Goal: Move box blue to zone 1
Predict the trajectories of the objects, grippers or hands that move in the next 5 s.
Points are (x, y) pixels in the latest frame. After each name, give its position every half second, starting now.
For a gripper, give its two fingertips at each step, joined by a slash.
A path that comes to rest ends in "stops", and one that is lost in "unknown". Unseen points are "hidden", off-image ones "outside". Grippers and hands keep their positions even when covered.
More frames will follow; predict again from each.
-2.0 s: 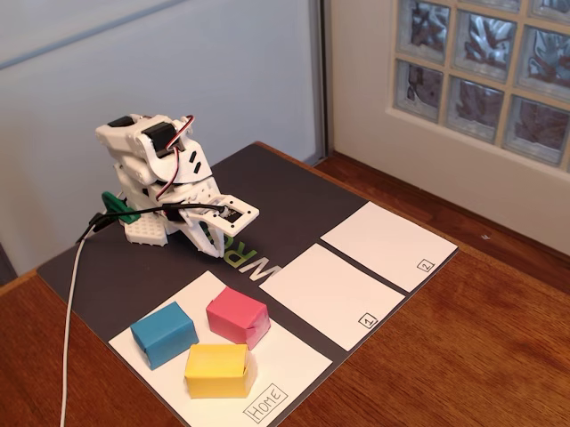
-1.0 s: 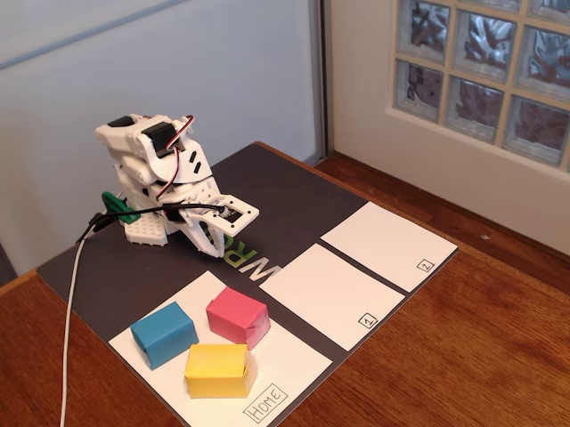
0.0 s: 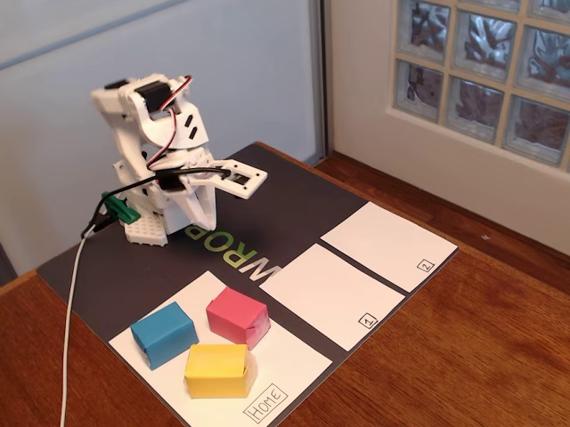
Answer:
gripper: (212, 231)/(212, 231) (196, 223)/(196, 223) (173, 245)/(173, 245) (157, 278)/(157, 278) (154, 292)/(154, 292) (133, 307)/(133, 307) (132, 324)/(134, 329) (149, 314)/(169, 371) (159, 290)/(190, 341) (154, 303)/(181, 350) (158, 301)/(184, 348)

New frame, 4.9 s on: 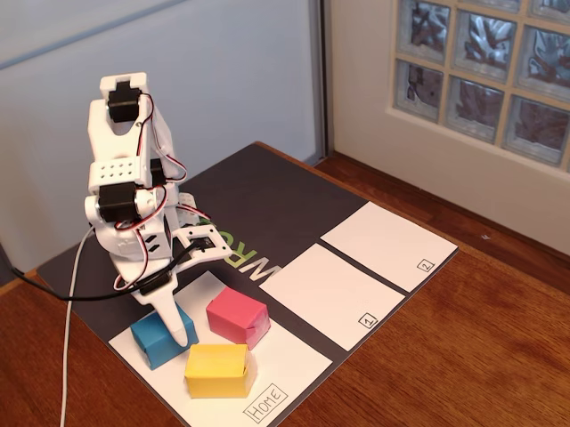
blue box: (165, 335) (165, 335) (165, 336) (162, 331) (165, 324) (181, 298) (209, 269) (237, 239) (270, 234) (299, 249) (311, 272)
gripper: (157, 298)/(184, 347) (159, 311)/(184, 359) (162, 315)/(183, 360) (163, 316)/(179, 347) (166, 317)/(178, 338) (181, 294)/(192, 314) (208, 228)/(214, 242) (251, 218)/(246, 233) (279, 242)/(264, 259) (325, 245)/(309, 264) (328, 271)/(309, 288)

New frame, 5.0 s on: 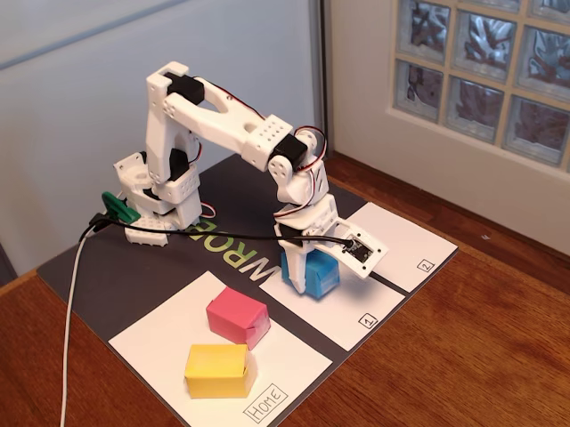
blue box: (311, 272) (323, 286) (332, 286) stops
gripper: (328, 271)/(309, 288) (342, 288)/(322, 304) (351, 288)/(331, 304) (355, 289)/(335, 305) (358, 284)/(319, 319) (355, 259)/(311, 300) (322, 190)/(276, 232) (268, 169)/(251, 184) (232, 208)/(232, 208) (217, 238)/(217, 238) (213, 251)/(213, 251)

